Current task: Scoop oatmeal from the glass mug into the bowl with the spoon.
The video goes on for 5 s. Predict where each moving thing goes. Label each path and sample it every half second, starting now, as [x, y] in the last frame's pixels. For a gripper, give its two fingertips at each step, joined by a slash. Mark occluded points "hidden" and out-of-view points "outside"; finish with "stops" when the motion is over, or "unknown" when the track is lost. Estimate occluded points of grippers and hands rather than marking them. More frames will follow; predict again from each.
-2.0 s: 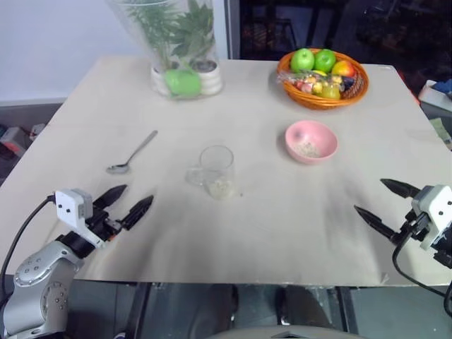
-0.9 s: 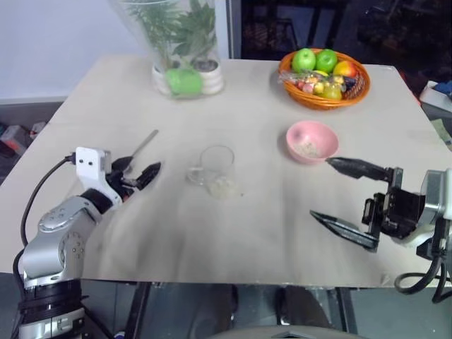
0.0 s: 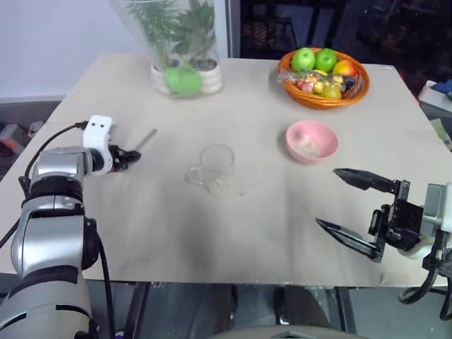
metal spoon: [133, 154] [131, 150] [132, 150] [133, 149] [130, 149] [129, 150] [141, 136] [177, 79] [213, 78] [228, 75] [252, 71]
glass mug: [214, 172] [214, 172] [214, 172] [214, 172] [214, 172] [214, 172] [214, 172] [213, 172] [206, 172] [204, 173] [201, 174]
left gripper: [119, 147]/[141, 155] [129, 151]/[134, 153] [131, 147]/[137, 149] [134, 143]/[140, 145] [134, 145]/[139, 147] [129, 146]/[133, 148] [141, 133]/[146, 135] [177, 75]/[181, 79] [204, 75]/[211, 83] [178, 75]/[198, 94] [145, 105]/[179, 125]
right gripper: [315, 219]/[333, 170] [311, 204]/[332, 162] [311, 203]/[330, 160] [310, 201]/[328, 157] [314, 207]/[333, 158] [313, 209]/[333, 157] [299, 183]/[320, 136] [257, 97]/[284, 80] [209, 58]/[227, 57] [233, 56]/[244, 58] [266, 54]/[270, 58]

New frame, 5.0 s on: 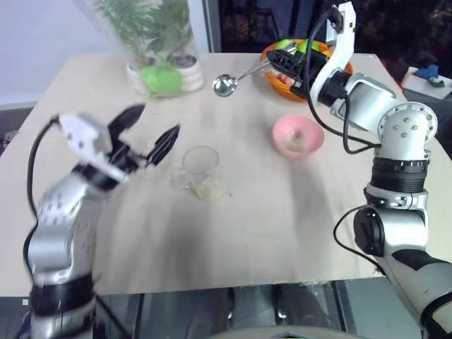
metal spoon: [252, 71] [260, 71] [268, 72] [275, 72] [252, 66] [241, 83] [230, 99] [237, 101] [276, 85] [304, 74] [309, 80]
glass mug: [201, 174] [202, 173] [203, 172] [201, 177] [193, 153] [200, 138] [207, 123] [219, 113] [245, 107] [263, 105] [267, 108]
left gripper: [145, 105]/[179, 125] [158, 125]/[183, 140] [172, 145]/[186, 156] [183, 159]/[188, 163] [167, 138]/[173, 141] [174, 119]/[180, 121] [181, 100]/[186, 102] [193, 89]/[198, 91] [222, 88]/[227, 91] [243, 88]/[248, 91] [249, 89]/[254, 92]
right gripper: [266, 54]/[270, 58] [275, 55]/[279, 60] [284, 57]/[288, 61] [291, 57]/[295, 61] [268, 46]/[272, 52] [251, 67]/[255, 70] [233, 89]/[238, 88] [240, 89]/[244, 88] [285, 70]/[289, 72] [321, 58]/[325, 62] [324, 64]/[327, 68]

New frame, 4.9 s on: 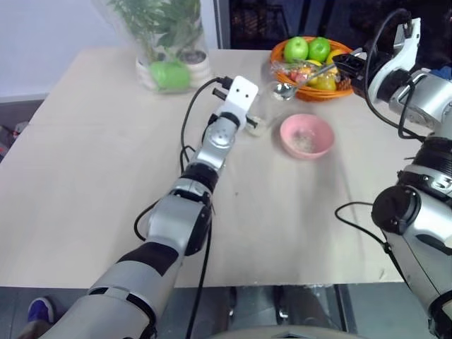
metal spoon: [315, 74] [286, 101] [290, 93] [307, 85] [323, 84] [338, 82] [355, 83] [340, 104] [320, 102] [299, 72] [252, 89]
glass mug: [266, 108] [274, 108] [275, 106] [275, 107] [274, 109] [272, 111] [268, 111] [257, 104] [250, 99] [243, 116] [240, 122]
left gripper: [246, 90]/[251, 93] [258, 88]/[263, 91] [258, 85]/[263, 89] [258, 88]/[263, 91] [257, 89]/[262, 92] [256, 90]/[261, 93] [253, 88]/[258, 92] [237, 82]/[243, 85] [225, 78]/[231, 80] [219, 98]/[224, 100] [214, 106]/[220, 108]
right gripper: [333, 58]/[336, 63] [288, 90]/[292, 89] [296, 81]/[299, 83] [324, 66]/[327, 71] [341, 67]/[344, 73] [358, 68]/[360, 74] [375, 71]/[377, 78] [349, 93]/[351, 92] [320, 95]/[324, 93] [314, 54]/[318, 60] [264, 73]/[267, 77]

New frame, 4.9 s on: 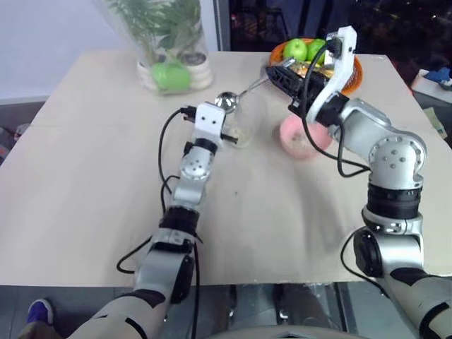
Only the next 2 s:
metal spoon: [254, 85] [247, 105] [237, 124] [200, 131] [164, 138]
glass mug: [242, 121] [233, 124] [225, 128] [191, 137] [156, 145]
left gripper: [215, 105]/[221, 107] [209, 107]/[214, 108] [202, 109]/[207, 111] [167, 125]/[173, 126] [133, 141]/[138, 142]
right gripper: [266, 69]/[270, 73] [254, 91]/[257, 91] [236, 115]/[241, 111] [262, 154]/[273, 131] [287, 193]/[304, 152]

